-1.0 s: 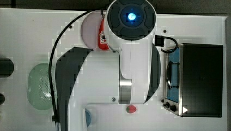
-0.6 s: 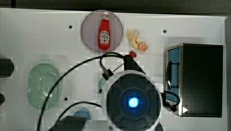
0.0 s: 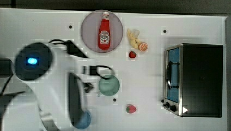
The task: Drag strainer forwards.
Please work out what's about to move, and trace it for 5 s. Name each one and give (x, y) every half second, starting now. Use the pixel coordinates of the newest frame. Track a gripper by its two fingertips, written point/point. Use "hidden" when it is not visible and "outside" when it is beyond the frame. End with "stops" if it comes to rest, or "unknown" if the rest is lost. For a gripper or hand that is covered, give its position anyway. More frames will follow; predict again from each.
green oval strainer: hidden (44, 86) (44, 86) (44, 86) (44, 86) (43, 82) (41, 73) (40, 63) (39, 55) (39, 49) (40, 47)
gripper: (85, 84)/(69, 68) (53, 92)/(44, 77) (47, 91)/(43, 75) (50, 91)/(50, 75) (44, 91)/(44, 76) (39, 86)/(39, 71) (43, 74)/(43, 59) (42, 63)/(43, 48) (41, 55)/(42, 40) (40, 46)/(42, 32) (42, 46)/(44, 31)

